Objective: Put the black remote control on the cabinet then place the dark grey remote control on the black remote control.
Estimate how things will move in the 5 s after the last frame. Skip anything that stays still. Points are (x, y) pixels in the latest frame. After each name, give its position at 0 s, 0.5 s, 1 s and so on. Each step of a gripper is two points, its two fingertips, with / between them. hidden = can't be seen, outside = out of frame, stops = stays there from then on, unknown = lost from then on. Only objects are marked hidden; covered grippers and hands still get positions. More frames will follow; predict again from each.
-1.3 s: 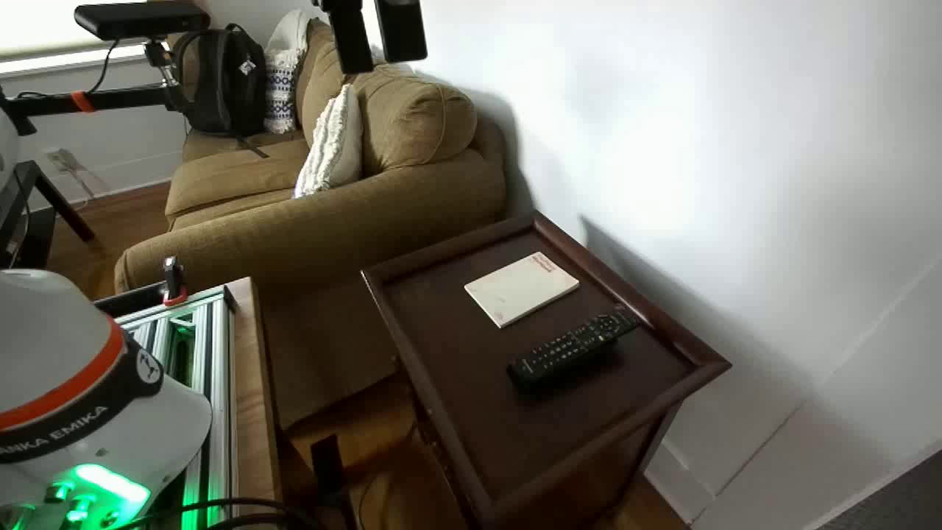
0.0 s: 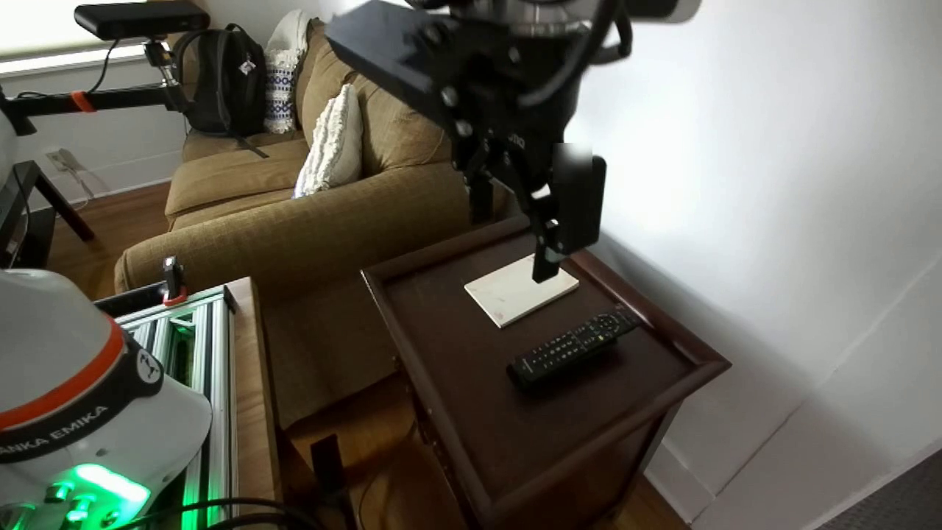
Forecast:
black remote control: (574, 343) (574, 343) (574, 343) (574, 343) (574, 343) (573, 342) (571, 336) (567, 324) (562, 311) (553, 306) (546, 311)
gripper: (548, 282)/(489, 230) (551, 310)/(506, 256) (557, 308)/(512, 256) (604, 349)/(558, 303) (602, 363)/(564, 320) (601, 360)/(564, 321) (595, 359)/(565, 326) (592, 356)/(572, 335) (590, 335)/(569, 315) (559, 319)/(540, 301) (558, 327)/(540, 309)

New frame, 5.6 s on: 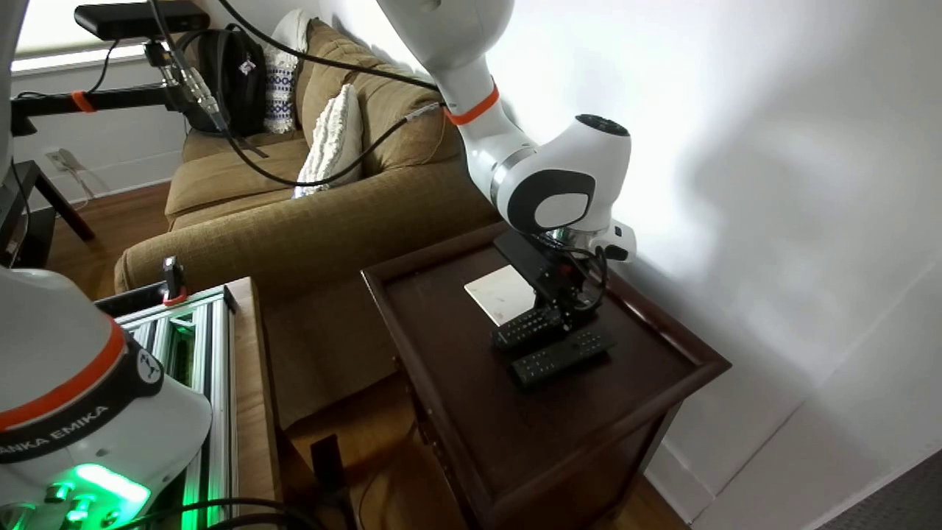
dark grey remote control: (562, 356) (562, 356) (562, 356) (562, 356) (562, 356) (562, 356) (564, 358) (571, 347) (570, 314) (553, 292) (542, 301)
gripper: (562, 333)/(540, 310) (585, 313)/(552, 282) (589, 323)/(556, 288) (578, 362)/(547, 322) (583, 376)/(551, 335) (589, 374)/(558, 335) (583, 371)/(561, 344) (584, 366)/(566, 345) (592, 319)/(571, 302) (566, 298)/(546, 283) (560, 311)/(541, 294)

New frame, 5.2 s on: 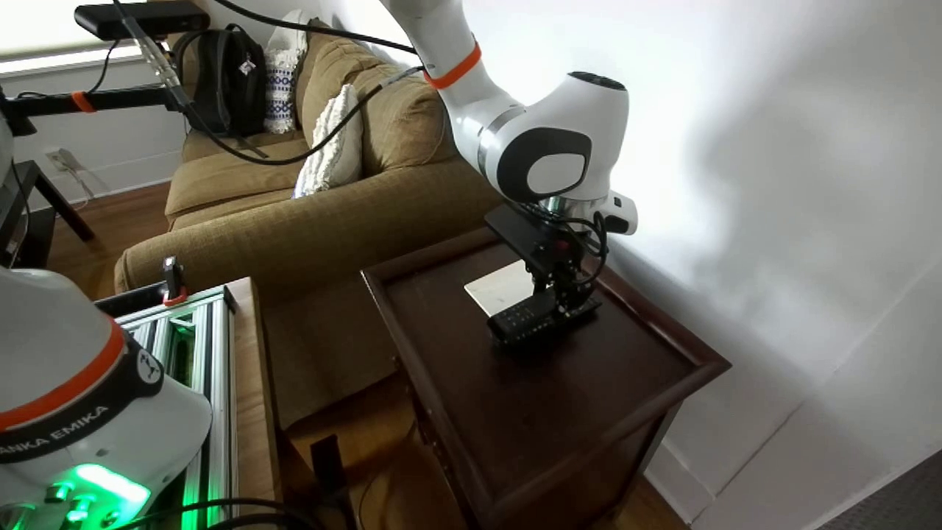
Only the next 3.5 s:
gripper: (558, 316)/(540, 299) (558, 321)/(541, 304) (560, 323)/(543, 305) (560, 323)/(543, 306) (561, 323)/(544, 305) (569, 323)/(538, 292) (587, 295)/(553, 265) (588, 255)/(550, 228)

